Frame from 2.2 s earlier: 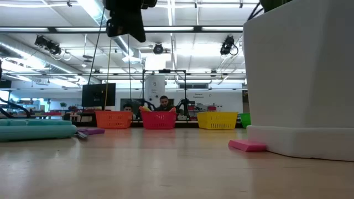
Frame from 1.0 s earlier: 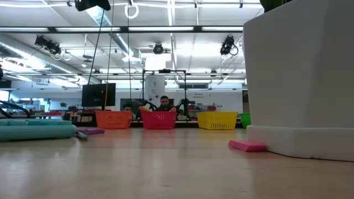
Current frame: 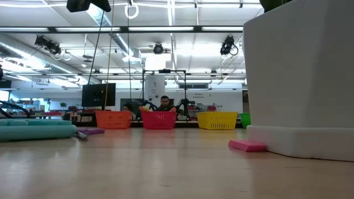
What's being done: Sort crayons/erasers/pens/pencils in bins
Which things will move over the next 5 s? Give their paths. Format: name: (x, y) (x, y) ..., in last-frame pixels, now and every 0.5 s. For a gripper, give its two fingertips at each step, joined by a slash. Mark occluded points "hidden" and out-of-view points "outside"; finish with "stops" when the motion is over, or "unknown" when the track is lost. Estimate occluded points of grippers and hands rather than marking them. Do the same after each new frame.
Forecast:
robot's left gripper: (110, 12)/(110, 11) (110, 11)/(110, 10) (108, 10)/(109, 8) (106, 7)/(106, 6) (106, 7)/(106, 6) (106, 7)/(106, 6) (112, 3)/(113, 3) outside (157, 21)/(161, 6) (188, 16)/(187, 3) (190, 12)/outside
robot's right gripper: outside outside outside outside outside outside outside (328, 47)/(329, 48) (248, 31)/(248, 32) (204, 18)/(205, 19) (191, 17)/(191, 17)

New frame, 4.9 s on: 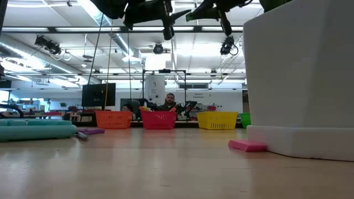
small green eraser: (190, 17) (190, 17) (188, 20) (186, 25) (183, 30) (161, 53) (125, 87) hidden hidden hidden hidden
robot's left gripper: (190, 11)/outside (188, 17)/(186, 5) (192, 14)/(190, 2) (191, 17)/(191, 9) (191, 22)/(191, 20) (154, 56)/(154, 56) (122, 88)/(123, 88) (119, 111)/(119, 111) (114, 121)/(115, 121) (111, 122)/(114, 122) (110, 118)/(116, 118)
robot's right gripper: (191, 16)/(191, 17) (191, 16)/(192, 17) (192, 18)/(192, 18) (192, 17)/(192, 18) (192, 18)/(193, 21) (202, 33)/(206, 40) (203, 36)/(207, 42) (206, 39)/(211, 45) (209, 41)/(214, 47) (232, 47)/(238, 54) (306, 12)/(315, 20)

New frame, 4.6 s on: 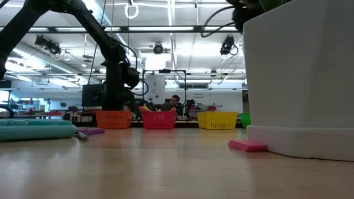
white plant pot: (304, 81) (304, 81) (304, 81) (304, 81) (304, 81) (306, 80) (313, 80) (322, 79) (330, 79) (338, 79) (341, 79)
robot's left gripper: (110, 122)/(114, 122) (110, 117)/(116, 116) (112, 95)/(121, 94) (116, 68)/(124, 65) (118, 64)/(126, 61) (119, 64)/(126, 61) (119, 64)/(126, 61) (119, 64)/(126, 61) (124, 62)/(129, 58) (141, 44)/(142, 37) (152, 21)/(152, 9)
robot's right gripper: (248, 48)/(254, 55) (321, 1)/(331, 10) outside outside (345, 24)/outside (339, 37)/(353, 44) (344, 41)/(350, 45) outside outside outside outside

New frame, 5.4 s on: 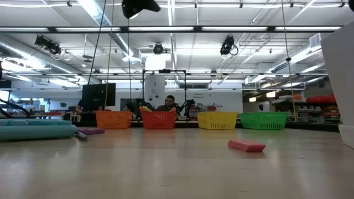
pink eraser: (247, 145) (247, 145) (247, 145) (247, 145) (247, 145) (247, 145) (247, 145) (247, 145) (247, 145) (251, 144) (257, 141)
robot's left gripper: (157, 11)/outside (195, 5)/outside (212, 34)/(202, 24) (203, 55)/(195, 49) (207, 68)/(194, 65) (239, 77)/(218, 82) (254, 128)/(230, 142) (257, 136)/(234, 151) (247, 147)/(229, 159) (237, 151)/(229, 156) (248, 138)/(246, 139)
robot's right gripper: outside outside outside outside (234, 1)/(240, 13) (236, 15)/(242, 23) (239, 14)/(245, 22) (243, 7)/(249, 17) (243, 4)/(250, 14) stops

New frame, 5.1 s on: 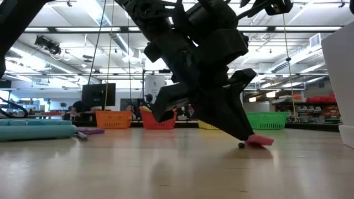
pink eraser: (258, 140) (254, 144) (254, 144) (254, 144) (254, 144) (254, 144) (258, 145) (261, 145) (245, 143) (223, 140) (223, 140)
robot's left gripper: (249, 136)/(247, 137) (232, 121)/(231, 121) (226, 113)/(228, 111) (222, 126)/(245, 111) (234, 123)/(259, 106) (234, 143)/(260, 128) (254, 141)/(276, 128) (254, 144)/(256, 143) (249, 121)/(250, 121) (201, 90)/(201, 90) (199, 70)/(195, 67)
robot's right gripper: (243, 4)/(250, 14) (244, 4)/(250, 14) (243, 6)/(250, 15) (244, 5)/(250, 15) (252, 4)/(257, 14) (254, 6)/(259, 16) (256, 5)/(261, 14) (259, 3)/(263, 13) (259, 3)/(262, 13) (257, 5)/(261, 14) (255, 8)/(259, 16)

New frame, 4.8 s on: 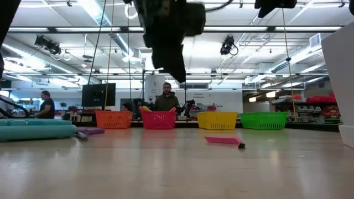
pink eraser: (223, 140) (223, 140) (223, 140) (223, 140) (223, 140) (225, 135) (227, 111) (204, 112) (181, 104) (156, 101) (131, 119)
robot's left gripper: (180, 80)/(181, 77) (215, 79)/(208, 79) (223, 106)/(216, 108) (222, 132)/(214, 138) (222, 137)/(217, 141) (220, 137)/(219, 139) (228, 111)/(227, 112) (203, 109)/(203, 109) (178, 101)/(178, 100) (154, 98)/(154, 97) (127, 93)/(128, 92)
robot's right gripper: (258, 6)/(261, 15) (255, 8)/(260, 17) (252, 10)/(257, 18) (249, 12)/(255, 19) (247, 16)/(253, 22) (247, 16)/(253, 22) (247, 16)/(253, 22) (245, 18)/(251, 23) stops

